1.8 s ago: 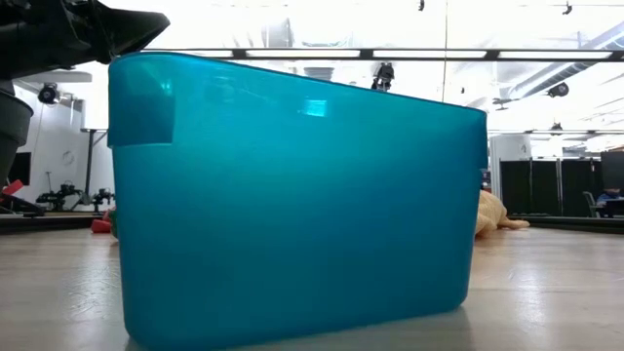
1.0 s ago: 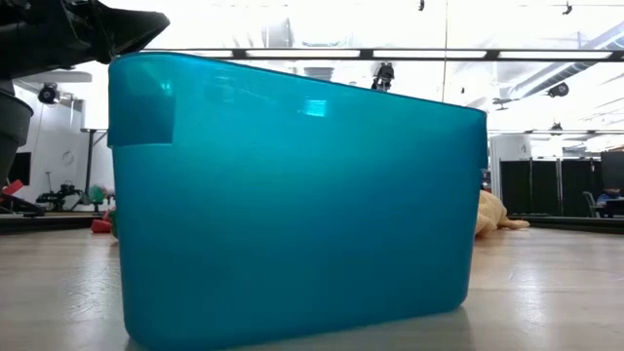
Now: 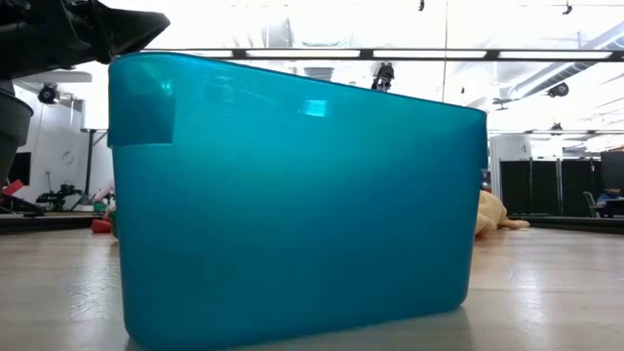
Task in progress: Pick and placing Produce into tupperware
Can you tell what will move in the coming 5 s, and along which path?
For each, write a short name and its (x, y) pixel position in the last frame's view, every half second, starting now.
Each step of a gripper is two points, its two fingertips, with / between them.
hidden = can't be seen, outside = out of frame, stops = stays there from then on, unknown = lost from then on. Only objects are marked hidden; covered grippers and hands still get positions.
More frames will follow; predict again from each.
yellow banana: hidden hidden hidden (534, 45) (409, 35) (350, 6) (310, 26) hidden hidden hidden hidden
robot's right gripper: outside outside (570, 119)/(563, 120) (455, 55)/(450, 57) (359, 43)/(358, 43) (316, 2)/(315, 2) (287, 36)/(286, 36) (262, 103)/(262, 103) (263, 130)/(263, 130) (261, 131)/(261, 131) (262, 150)/(262, 150)

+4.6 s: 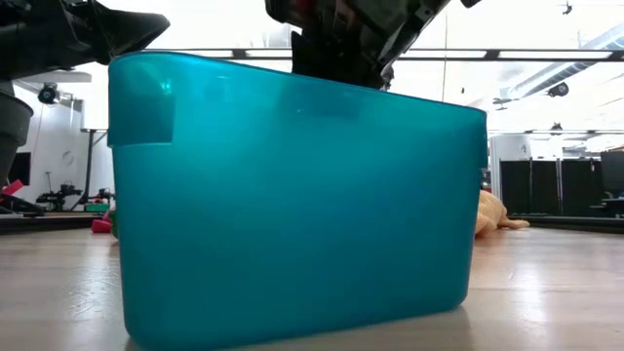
robot's right gripper: (260, 133)/(260, 133) (264, 152)/(264, 152) (264, 152)/(265, 152) (263, 151)/(264, 151) (261, 146)/(264, 149) (324, 33)/(320, 47) outside (622, 17)/(526, 60) outside/(528, 126) outside/(542, 175) outside/(535, 191)

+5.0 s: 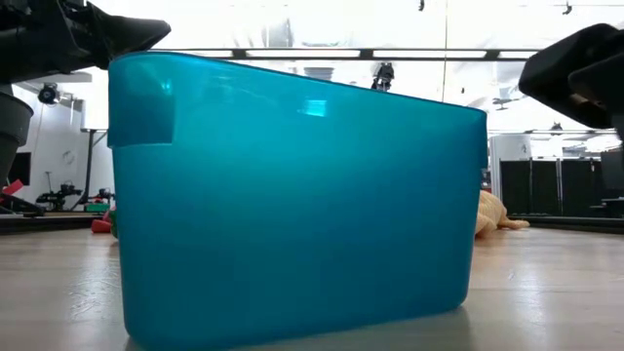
round pinkish-brown produce: hidden hidden hidden hidden hidden (539, 31) (428, 37) (315, 44) (290, 78) hidden hidden
robot's right gripper: outside/(535, 191) (622, 223)/(534, 211) outside/(561, 218) (610, 224)/(572, 219) (606, 193)/(572, 192) (533, 72)/(511, 80) (387, 59)/(378, 61) (297, 59)/(294, 61) (274, 97)/(274, 98) (280, 121)/(280, 121) (288, 118)/(288, 119)

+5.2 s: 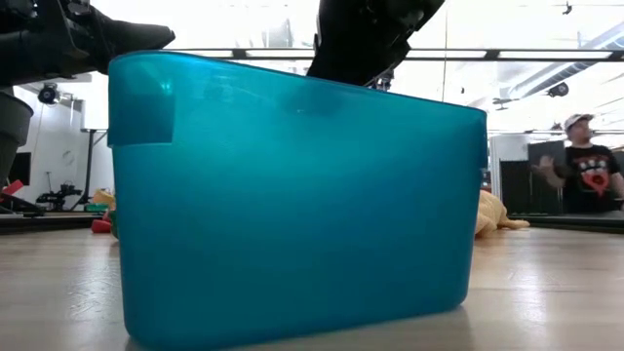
robot's right gripper: (286, 113)/(286, 115) (289, 116)/(288, 118) (289, 142)/(288, 143) (278, 144)/(278, 144) (279, 145)/(279, 145) (288, 150)/(286, 150) (286, 142)/(284, 144) (342, 49)/(338, 57) outside (413, 42)/(376, 65) (414, 77)/(378, 93)

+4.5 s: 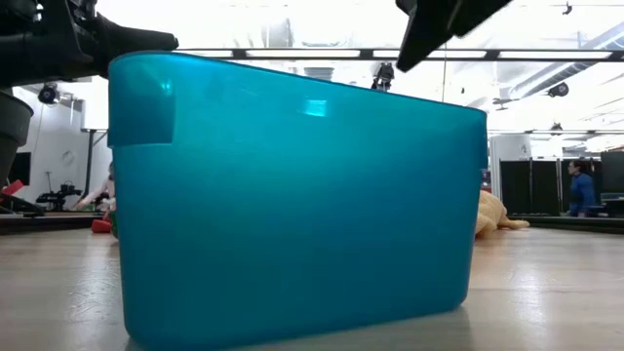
robot's right gripper: (413, 42)/(376, 65) (414, 77)/(378, 93) (410, 95)/(377, 106) (405, 118)/(376, 125) (392, 128)/(365, 135) (394, 150)/(366, 154) (388, 164)/(362, 165) (398, 210)/(368, 199) (392, 220)/(365, 206) stops

